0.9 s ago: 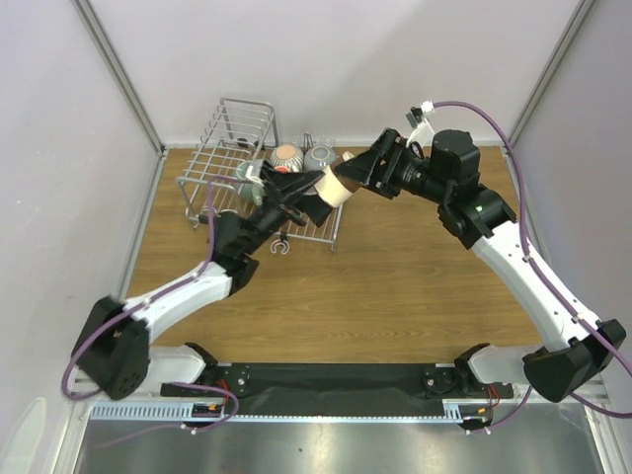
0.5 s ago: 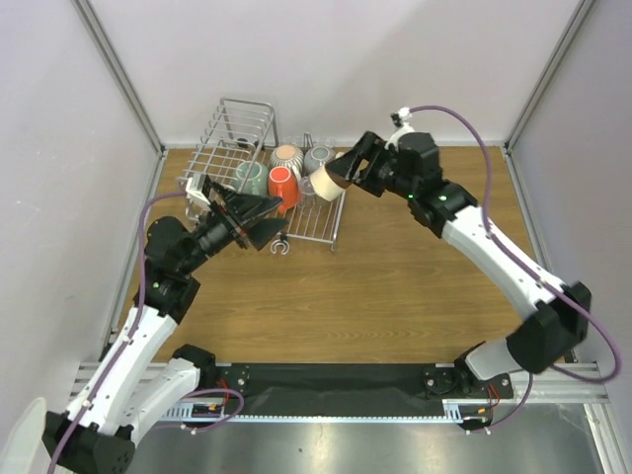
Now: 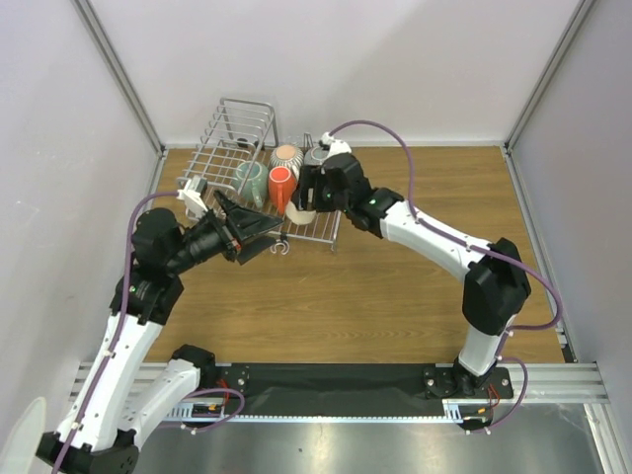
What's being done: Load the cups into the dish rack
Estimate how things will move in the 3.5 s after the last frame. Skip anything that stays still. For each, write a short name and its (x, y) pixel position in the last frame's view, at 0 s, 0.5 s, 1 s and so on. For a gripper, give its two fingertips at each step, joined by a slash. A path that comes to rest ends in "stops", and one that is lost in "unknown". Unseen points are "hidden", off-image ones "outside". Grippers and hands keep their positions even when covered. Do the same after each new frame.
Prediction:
cream and brown cup: (303, 206) (312, 217) stops
robot's left gripper: (274, 239)/(281, 220) (266, 247)/(275, 229) (261, 247)/(270, 228) (259, 245)/(269, 225) (261, 245)/(270, 225) (261, 245)/(269, 226) (263, 257)/(272, 239) (277, 280)/(284, 265)
robot's right gripper: (295, 197)/(319, 196) (300, 211)/(324, 204) (304, 214)/(328, 207) (305, 217)/(328, 210) (305, 219)/(328, 211) (303, 222)/(333, 211) (320, 201)/(355, 195) (374, 267)/(402, 275)

